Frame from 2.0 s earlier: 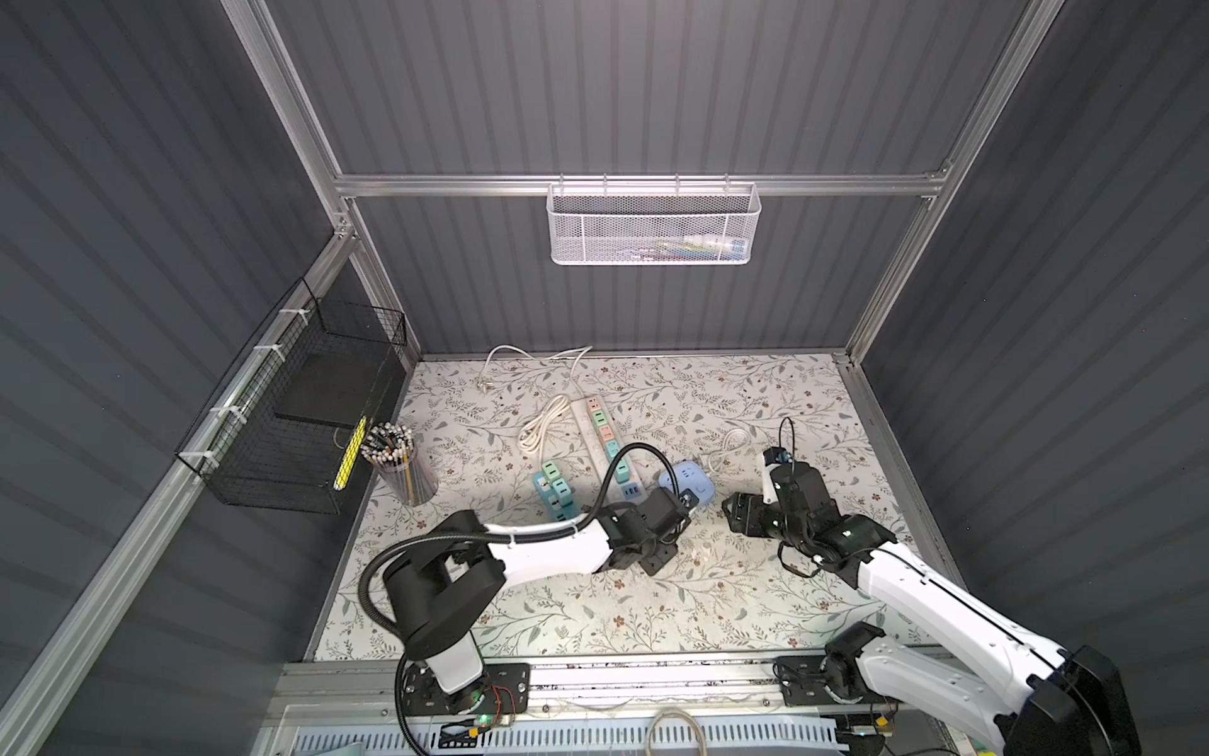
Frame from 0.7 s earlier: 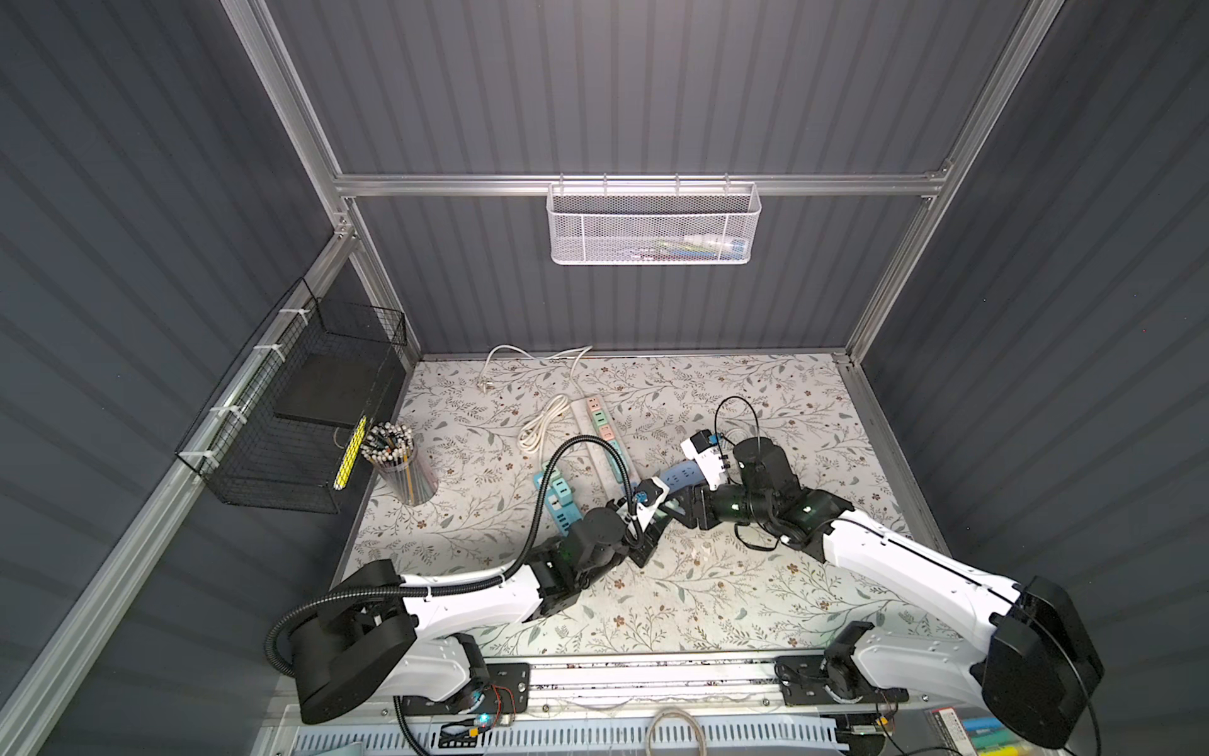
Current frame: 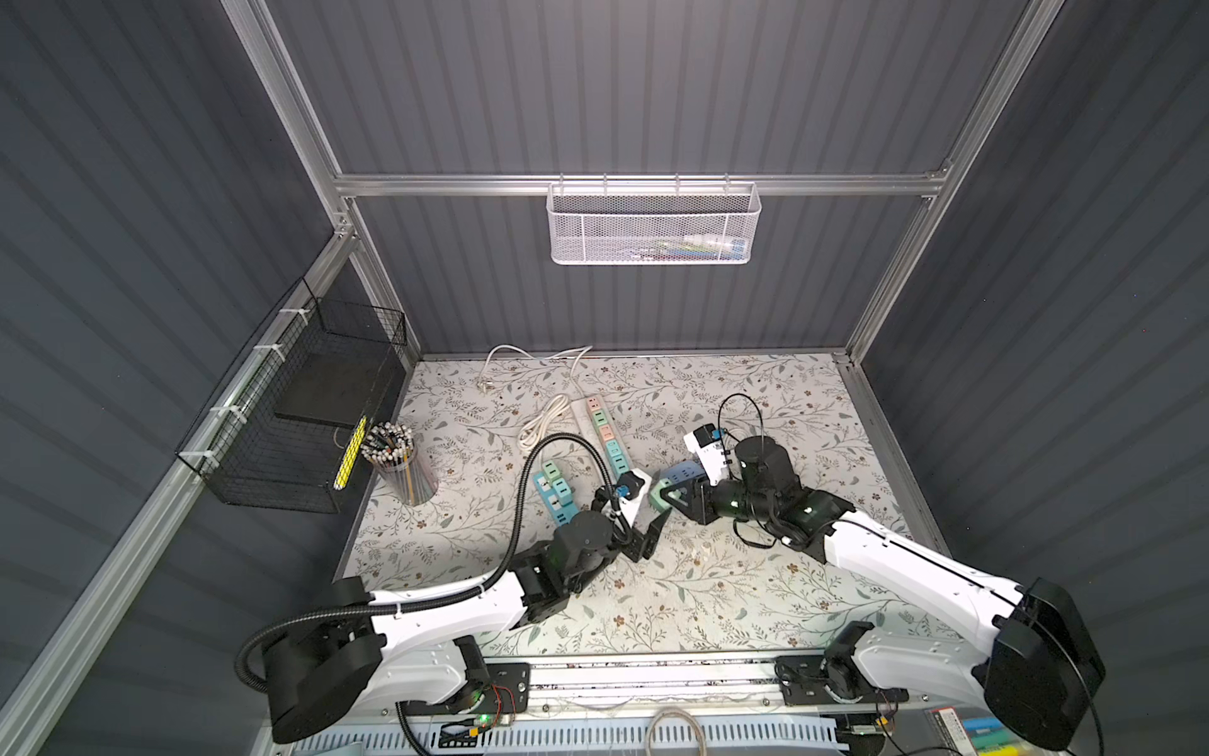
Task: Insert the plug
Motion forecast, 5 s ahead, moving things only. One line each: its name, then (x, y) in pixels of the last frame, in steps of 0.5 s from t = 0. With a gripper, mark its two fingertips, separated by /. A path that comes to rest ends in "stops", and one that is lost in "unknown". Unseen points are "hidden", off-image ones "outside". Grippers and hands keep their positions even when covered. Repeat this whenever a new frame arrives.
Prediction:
green plug: (661, 495) (680, 467) (683, 463) (679, 464) (675, 461) (666, 461) (661, 461) hidden (684, 457) stops
robot's left gripper: (634, 483)/(669, 508) (538, 492)/(589, 483) (532, 495)/(582, 484) (533, 495)/(583, 484) (534, 494)/(585, 483) (532, 497)/(582, 487) (530, 499)/(581, 489) (529, 498)/(580, 488) (527, 497)/(579, 488) (513, 487)/(563, 471) (506, 487)/(507, 486)
robot's right gripper: (662, 494)/(670, 491) (676, 471)/(687, 467) (680, 468)/(690, 464) (674, 471)/(685, 466) (668, 469)/(678, 464) (657, 468)/(667, 462) (652, 465)/(662, 460) (672, 459)/(684, 456) (679, 474)/(704, 467) (682, 452)/(708, 447) (688, 449)/(716, 443)

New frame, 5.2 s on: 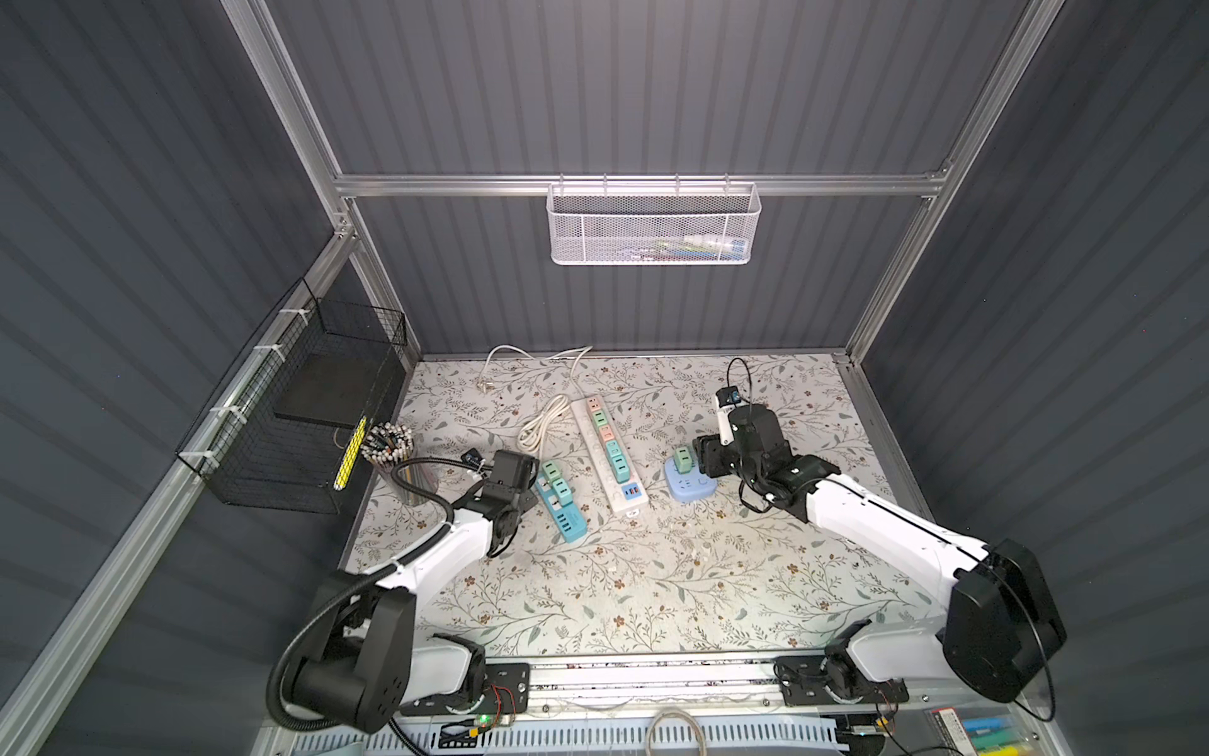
teal power strip: (559, 501) (570, 498) (584, 491) stops
robot's left gripper: (509, 497)/(510, 496) (536, 494)/(537, 493) (558, 481)/(559, 481) (519, 441)/(550, 430) (493, 426)/(545, 421) (480, 453)/(528, 452) (469, 466)/(515, 465) stops
robot's right gripper: (693, 443)/(723, 437) (707, 445)/(740, 440) (709, 450)/(742, 445) (722, 434)/(767, 428) (731, 428)/(781, 425) (771, 427)/(822, 427) (773, 446)/(821, 442) (777, 447)/(823, 447) (787, 447)/(833, 451) stops

